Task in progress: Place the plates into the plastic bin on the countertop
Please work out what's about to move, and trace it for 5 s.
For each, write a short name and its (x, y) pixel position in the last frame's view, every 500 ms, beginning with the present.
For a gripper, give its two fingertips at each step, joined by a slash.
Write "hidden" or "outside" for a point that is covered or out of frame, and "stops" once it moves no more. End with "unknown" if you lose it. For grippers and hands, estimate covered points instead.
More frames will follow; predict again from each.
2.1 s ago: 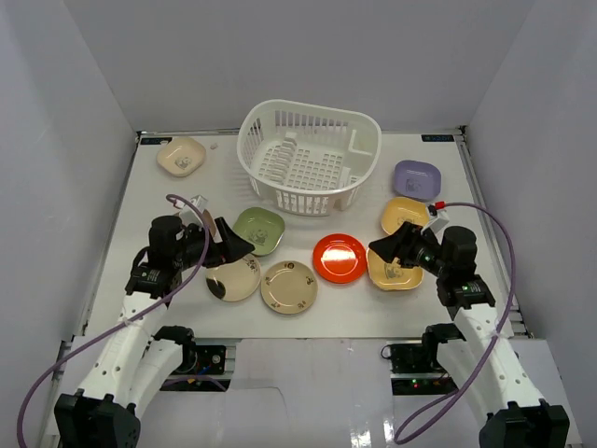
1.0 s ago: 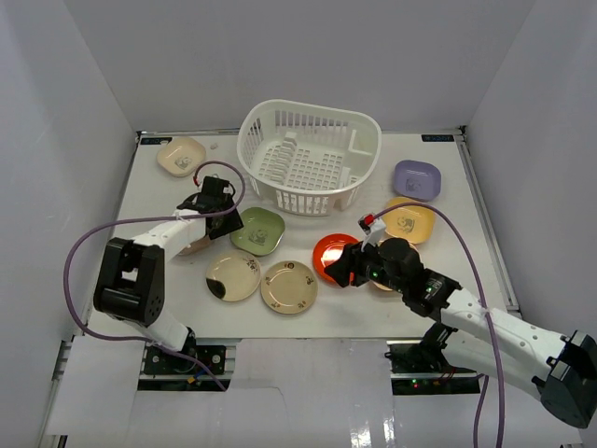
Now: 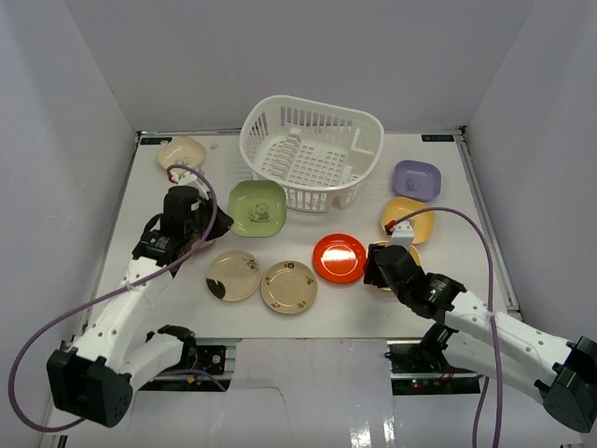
white plastic bin: (312, 153) (312, 153) (312, 153) (306, 157) (294, 168) stops
green square plate: (257, 208) (281, 137) (306, 148) (309, 185) (302, 194) (301, 194) (301, 194) hidden hidden hidden hidden
yellow square plate: (395, 266) (395, 266) (395, 266) (405, 279) (382, 234) (315, 160) (298, 171) (300, 187) stops
brown square plate: (190, 231) (190, 231) (190, 231) (190, 231) (190, 231) (190, 231) (190, 231) (190, 231) (186, 216) (207, 183) (253, 146)
robot's left gripper: (232, 220)/(232, 220) (255, 149)/(255, 149) (281, 153)/(281, 153) (271, 178)/(282, 177) (257, 149)/(282, 145) (183, 212)/(204, 199) (156, 263)/(173, 241) (167, 257)/(182, 239) (176, 246)/(176, 246) (166, 217)/(166, 217) (232, 156)/(232, 156)
robot's right gripper: (365, 266)/(382, 266) (367, 275)/(381, 275) (370, 281)/(379, 281) (376, 282)/(376, 282) (358, 237)/(358, 237) (292, 151)/(292, 151) (276, 179)/(276, 179) (269, 181)/(287, 171) (394, 185)/(416, 189) (429, 229)/(445, 239) (423, 232)/(424, 233)

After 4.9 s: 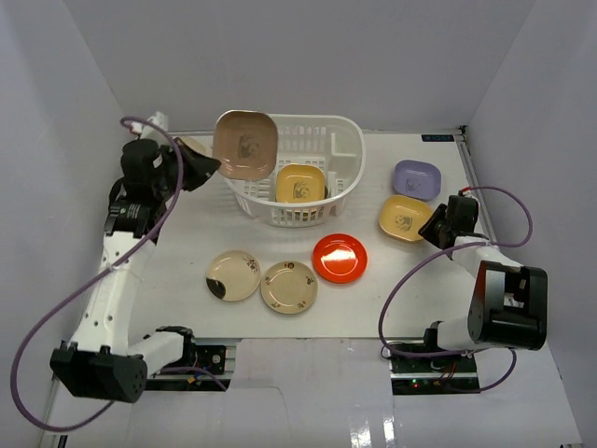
brown square plate: (245, 145) (294, 152) (304, 175) (298, 191) stops
yellow square plate: (406, 218) (414, 201) (387, 149) (323, 157) (299, 172) (301, 196) stops
purple square plate: (417, 180) (417, 180) (417, 180) (417, 180) (417, 180) (417, 180) (416, 179) (415, 179) (420, 151) (348, 128) (299, 177)
cream square plate: (181, 156) (181, 156) (181, 156) (181, 156) hidden (181, 156) (183, 156) (185, 157) (187, 160) (190, 129) (247, 135)
robot's left gripper: (218, 162)/(218, 162) (270, 158)/(270, 158) (278, 179)/(278, 179) (264, 182)/(286, 176) (204, 148)/(224, 135) (173, 188)/(187, 171) (169, 189)/(180, 171) (171, 176)/(177, 167) (178, 180)/(178, 180) (160, 138)/(160, 138) (233, 156)/(233, 156)
robot's right gripper: (421, 230)/(427, 234) (436, 219)/(436, 219) (390, 149)/(390, 149) (350, 162)/(350, 162) (325, 173)/(327, 173) (346, 153)/(360, 155) (438, 170)/(454, 181) (433, 194)/(434, 194) (440, 169)/(440, 169) (353, 129)/(353, 129) (319, 181)/(326, 181)

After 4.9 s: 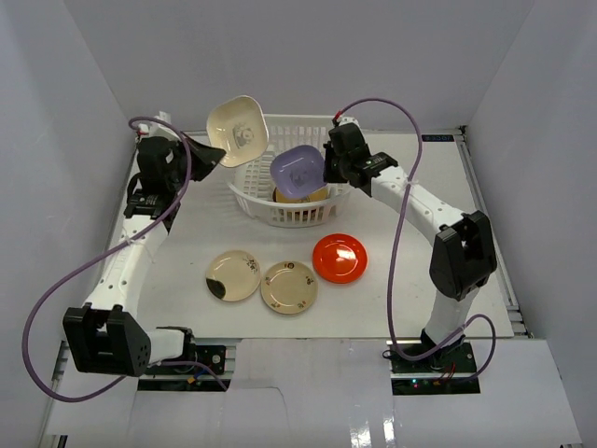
purple square plate: (298, 172) (299, 189) (299, 189) hidden hidden hidden hidden hidden hidden hidden hidden
cream square plate: (237, 131) (270, 145) (300, 175) (299, 187) (298, 189) (298, 189) (298, 189) (298, 189) (298, 189) hidden hidden
red round plate: (340, 259) (340, 259) (340, 259) (340, 259) (340, 259) (344, 259) (343, 235) (333, 196) (311, 171) (302, 188) (302, 188)
cream round plate with dark patch: (233, 275) (233, 275) (233, 275) (233, 275) (233, 275) (233, 275) (235, 271) (234, 254) (240, 201) (274, 167) (296, 181)
robot's left gripper: (221, 150)/(221, 150) (254, 162)/(254, 162) (279, 185)/(279, 185) (267, 155)/(291, 150) (209, 256)/(230, 245) (202, 293)/(219, 274) (215, 286)/(218, 283) (211, 269)/(211, 269) (208, 213)/(208, 213) (251, 172)/(251, 172) (273, 180)/(281, 177)
robot's right gripper: (326, 173)/(326, 173) (318, 170)/(335, 171) (366, 169)/(384, 170) (360, 237)/(380, 237) (361, 267)/(373, 269) (368, 261)/(368, 261) (376, 251)/(376, 251) (363, 183)/(363, 183) (332, 160)/(332, 160) (330, 157)/(340, 158) (335, 243)/(354, 242)

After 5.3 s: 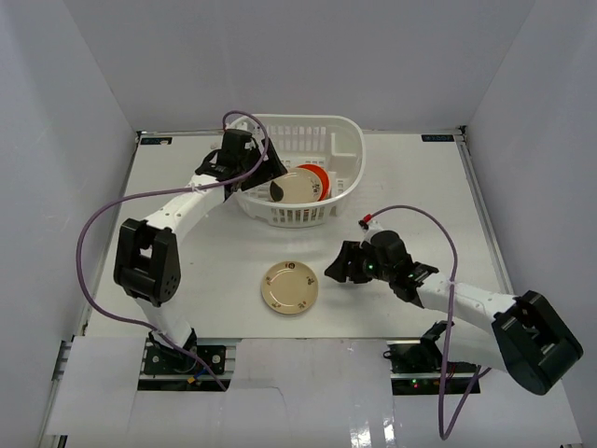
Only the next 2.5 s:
tan round patterned plate: (289, 287) (286, 278) (286, 226) (297, 162) (296, 189) (296, 189)
robot's left gripper: (262, 180)/(286, 171) (229, 184)/(256, 182) (207, 238)/(235, 235) (209, 245)/(236, 241) (209, 244)/(237, 240) (203, 229)/(227, 230)
robot's right gripper: (325, 271)/(339, 271) (310, 283)/(310, 283) (311, 211)/(311, 211) (321, 164)/(321, 164) (307, 153)/(333, 154) (379, 222)/(403, 213)

